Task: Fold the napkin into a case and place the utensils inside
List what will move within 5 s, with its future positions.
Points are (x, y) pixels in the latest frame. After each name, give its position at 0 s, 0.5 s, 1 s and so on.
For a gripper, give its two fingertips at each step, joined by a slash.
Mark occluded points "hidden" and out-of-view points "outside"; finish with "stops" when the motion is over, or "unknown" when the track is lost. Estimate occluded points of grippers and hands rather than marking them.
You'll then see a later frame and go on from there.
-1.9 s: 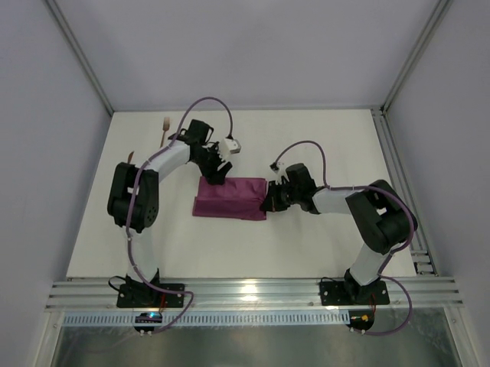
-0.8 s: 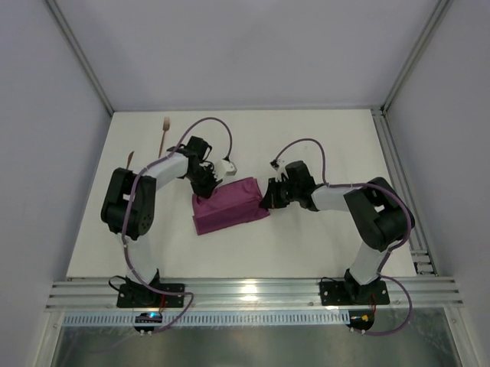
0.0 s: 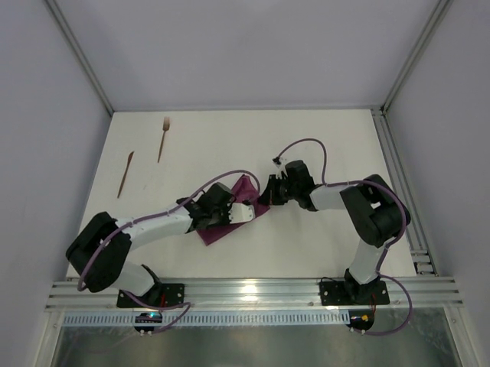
purple cloth napkin: (232, 211) (239, 216) (243, 218) (243, 219) (243, 219) (243, 219) (243, 221) (242, 224) (241, 227) stops
robot's left gripper: (217, 214)/(217, 214) (230, 222)/(230, 222) (234, 232)/(234, 232) (234, 232)/(234, 232) (234, 231)/(234, 232) (234, 232)/(234, 232) (234, 231)/(234, 232) (238, 224)/(236, 238) (225, 205)/(228, 213) (244, 208)/(248, 225) (255, 201)/(261, 217)
robot's right gripper: (259, 201)/(259, 201) (259, 200)/(259, 200) (259, 199)/(259, 199) (268, 195)/(271, 195) (258, 182)/(269, 180) (253, 190)/(262, 189) (257, 195)/(258, 195) (261, 200)/(261, 200) stops

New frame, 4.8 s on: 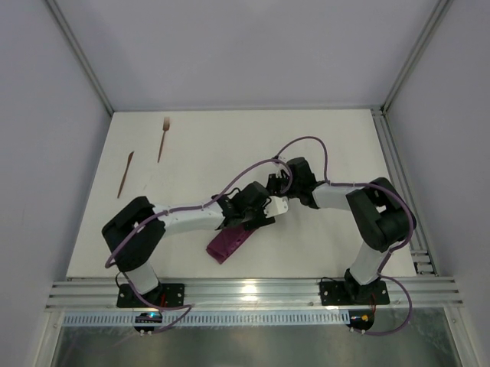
purple cloth napkin: (240, 229) (239, 230) (236, 232) (232, 236) (228, 238) (225, 241) (223, 243) (223, 241) (222, 240) (220, 241) (217, 243)
robot's left gripper: (251, 203)/(256, 219) (256, 201)/(262, 215) (254, 207)/(254, 208) (243, 210)/(243, 210) (238, 208)/(239, 208) (238, 211)/(239, 212) (236, 212)/(237, 213) (236, 212)/(237, 213) (235, 211)/(236, 212) (231, 207)/(232, 209) (227, 213)/(228, 216)
robot's right gripper: (258, 202)/(258, 202) (257, 202)/(257, 202) (256, 202)/(257, 202) (258, 197)/(265, 196) (255, 218)/(261, 216) (245, 218)/(250, 216) (245, 219)/(250, 217) (244, 220)/(250, 217) (243, 221)/(248, 219) (244, 221)/(244, 221) (241, 216)/(241, 216)

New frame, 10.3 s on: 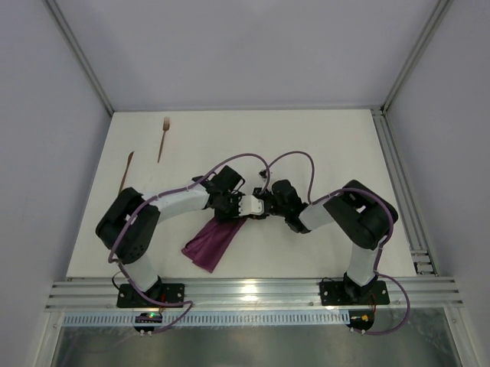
robot's left gripper: (230, 215)/(230, 223) (226, 225)/(225, 235) (226, 207)/(228, 221) (224, 206)/(226, 226) (228, 204)/(230, 224) (231, 204)/(235, 224) (231, 210)/(232, 218) (228, 215)/(228, 216) (228, 215)/(228, 216) (226, 214)/(226, 214) (222, 212)/(222, 212)

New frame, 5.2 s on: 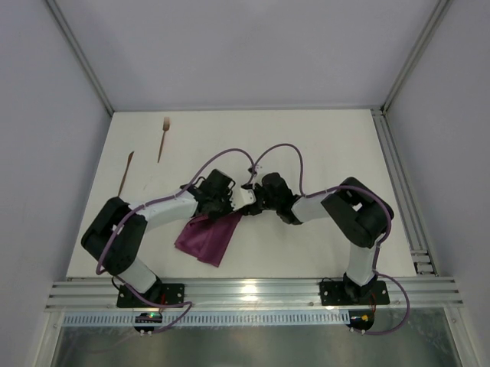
robot's left gripper: (222, 212)/(222, 212) (220, 212)/(220, 212) (219, 217)/(219, 217) (223, 217)/(223, 217) (229, 217)/(229, 218) (236, 215)/(236, 218) (238, 217)/(238, 219) (238, 216)/(239, 218) (234, 211)/(237, 220) (213, 217)/(216, 228) (218, 216)/(221, 227)

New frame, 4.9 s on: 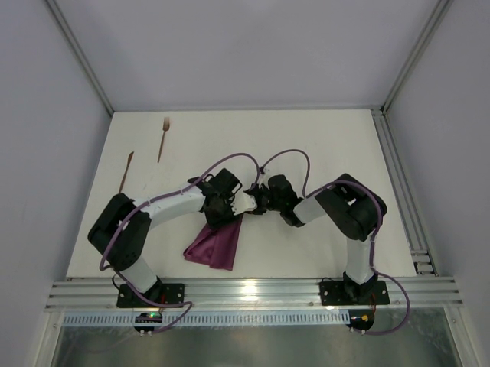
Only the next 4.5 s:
purple cloth napkin: (216, 240) (216, 240) (220, 240) (224, 241) (233, 241) (239, 239) (230, 237) (228, 240) (230, 241) (234, 240)
robot's left gripper: (216, 217)/(219, 227) (221, 222)/(222, 224) (224, 221)/(224, 221) (230, 222)/(230, 222) (232, 223)/(232, 223) (234, 221)/(234, 221) (237, 211)/(237, 211) (237, 218)/(237, 219) (240, 221)/(240, 223) (240, 221)/(241, 223)

